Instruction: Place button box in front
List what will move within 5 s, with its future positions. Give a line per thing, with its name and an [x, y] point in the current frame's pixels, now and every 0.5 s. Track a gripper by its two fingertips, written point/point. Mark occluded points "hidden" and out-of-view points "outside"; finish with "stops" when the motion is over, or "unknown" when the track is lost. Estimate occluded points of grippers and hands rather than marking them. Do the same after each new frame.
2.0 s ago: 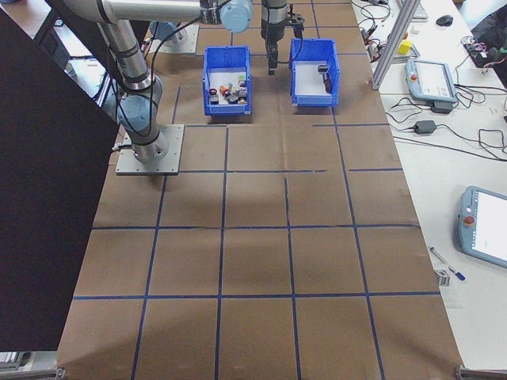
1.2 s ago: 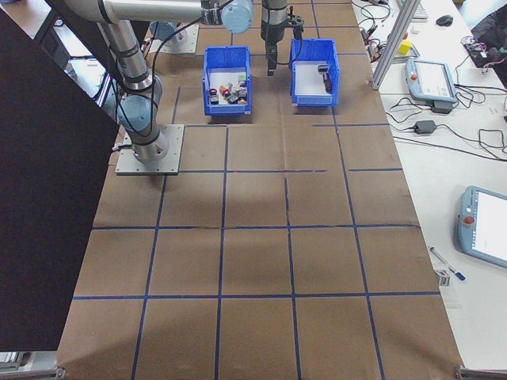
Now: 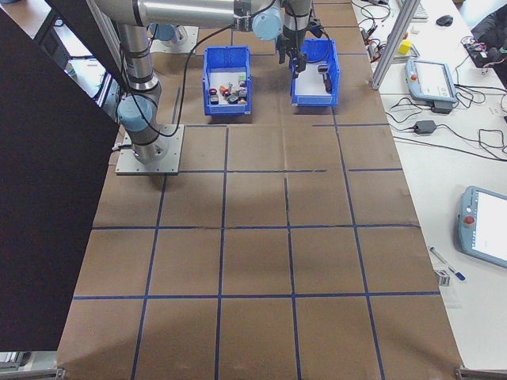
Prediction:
blue bin with buttons: [227, 81] [227, 81] [227, 81] [227, 81] [227, 81] [227, 81] [227, 81] [227, 81] [227, 81] [234, 71] [244, 61]
blue bin with black parts: [314, 72] [314, 72] [314, 72] [314, 72] [314, 72] [314, 72] [324, 76] [336, 81] [349, 87] [332, 112] [316, 134]
right gripper: [295, 77]/[282, 63] [296, 56]/[309, 52] [293, 49]/[317, 49] [288, 53]/[311, 52] [285, 57]/[306, 56] [287, 64]/[305, 63] [297, 68]/[310, 67] [309, 71]/[318, 71] [321, 75]/[325, 75] [304, 99]/[308, 99] [288, 121]/[292, 121]
left gripper: outside outside outside outside [196, 46]/[219, 46] [196, 59]/[219, 59] [198, 64]/[216, 64] [201, 67]/[212, 67] [203, 71]/[208, 71] [210, 59]/[214, 59] [221, 47]/[224, 47]

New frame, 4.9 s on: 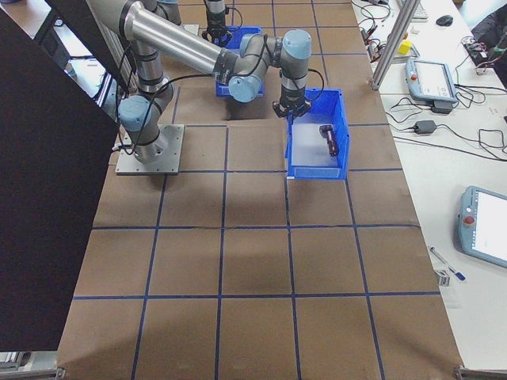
blue bin with buttons: [239, 62] [265, 57] [291, 51] [304, 58] [313, 69] [311, 73] [310, 76] stops
blue bin with black parts: [317, 134] [310, 135] [303, 137] [301, 137] [301, 137] [300, 136] [300, 136] [288, 133] [271, 130] [257, 123] [253, 110]
right gripper: [289, 120]/[293, 120] [282, 122]/[286, 122] [275, 124]/[279, 124] [273, 124]/[276, 124] [273, 124]/[276, 124] [272, 124]/[276, 124] [271, 124]/[275, 124] [260, 121]/[264, 121] [244, 117]/[248, 117] [231, 111]/[235, 111] [228, 99]/[232, 99]
left gripper: [215, 48]/[219, 48] [241, 43]/[245, 43] [266, 37]/[270, 37] [281, 44]/[285, 44] [291, 56]/[295, 56] [286, 55]/[297, 55] [281, 53]/[299, 54] outside outside outside outside

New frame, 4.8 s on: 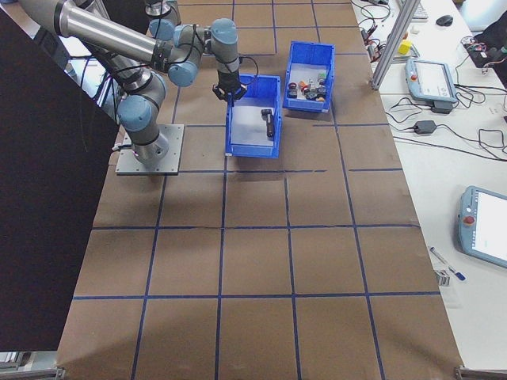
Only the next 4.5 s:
blue bin with black parts: [253, 116] [252, 103] [251, 90] [250, 83] [248, 84] stops
right gripper: [228, 104]/[232, 104] [227, 93]/[231, 93] [226, 81]/[230, 81] [225, 74]/[229, 74] [225, 73]/[231, 73] [228, 68]/[241, 70] [231, 63]/[250, 66] [239, 62]/[259, 63] [255, 67]/[266, 63] [271, 73]/[273, 63]

